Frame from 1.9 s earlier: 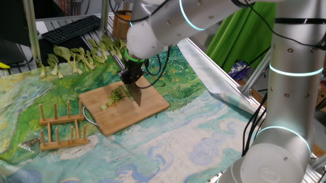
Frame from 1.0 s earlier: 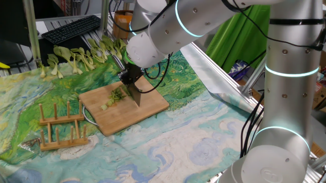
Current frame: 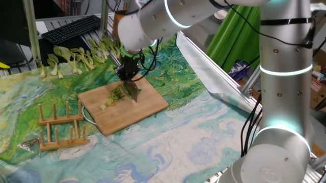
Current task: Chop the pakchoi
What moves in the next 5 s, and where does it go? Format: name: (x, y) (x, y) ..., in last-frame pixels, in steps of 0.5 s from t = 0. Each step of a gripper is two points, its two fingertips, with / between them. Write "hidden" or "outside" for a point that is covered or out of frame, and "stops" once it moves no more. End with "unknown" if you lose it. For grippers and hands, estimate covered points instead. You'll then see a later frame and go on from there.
steel cleaver: (127, 83) (127, 83) (127, 84) (127, 85) (128, 88) (129, 90) (127, 90) (126, 88) (129, 85) (133, 83) (133, 85)
gripper: (123, 83)/(124, 83) (123, 83)/(124, 83) (124, 84)/(124, 84) (125, 86)/(125, 86) (125, 87)/(126, 87) (127, 90)/(127, 89) (124, 89)/(125, 89) (124, 88)/(124, 88) (125, 85)/(126, 85) (130, 84)/(131, 83) (131, 84)/(131, 84)

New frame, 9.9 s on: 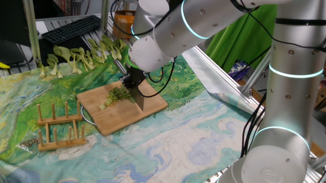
steel cleaver: (132, 91) (132, 90) (131, 88) stops
gripper: (129, 90)/(130, 90) (129, 89)/(129, 89) (128, 87)/(129, 87) (128, 86)/(128, 86) (127, 84)/(127, 84) (125, 84)/(126, 84) (125, 84)/(125, 84) (125, 85)/(126, 85) stops

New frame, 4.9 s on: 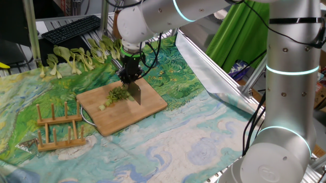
steel cleaver: (129, 86) (132, 84) (135, 83) (136, 84) (136, 86) (135, 87) (136, 88) (136, 90) (134, 87) (132, 85) (131, 86)
gripper: (127, 87)/(127, 87) (129, 84)/(129, 83) (132, 83)/(132, 83) (133, 83)/(133, 83) (132, 86)/(132, 86) (132, 86)/(132, 86) (132, 87)/(132, 87) (133, 88)/(133, 88) (131, 86)/(131, 86) (128, 84)/(128, 83) (130, 87)/(130, 87)

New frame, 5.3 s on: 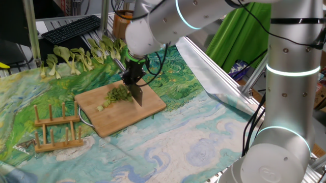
steel cleaver: (131, 87) (129, 86) (125, 83) (118, 84) (110, 90) (109, 91) (109, 91) (111, 91) (110, 91) (98, 94) (85, 96)
gripper: (129, 87)/(129, 87) (128, 84)/(129, 84) (125, 84)/(125, 84) (116, 85)/(116, 85) (109, 89)/(109, 89) (107, 91)/(108, 91) (107, 91)/(108, 91) (108, 91)/(108, 91) (107, 91)/(107, 91) (96, 93)/(97, 93) (85, 100)/(86, 100)

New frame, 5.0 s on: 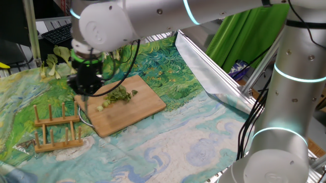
steel cleaver: (85, 96) (75, 99) (70, 105) (69, 111) (69, 116) (70, 119) (71, 122) (71, 125) stops
gripper: (85, 100)/(85, 100) (75, 103)/(76, 103) (71, 106)/(72, 105) (70, 111)/(70, 111) (70, 115)/(70, 115) (71, 116)/(72, 116) (72, 118)/(72, 118) (72, 120)/(72, 120) (71, 120)/(73, 119) (68, 118)/(76, 118) (74, 113)/(79, 112)

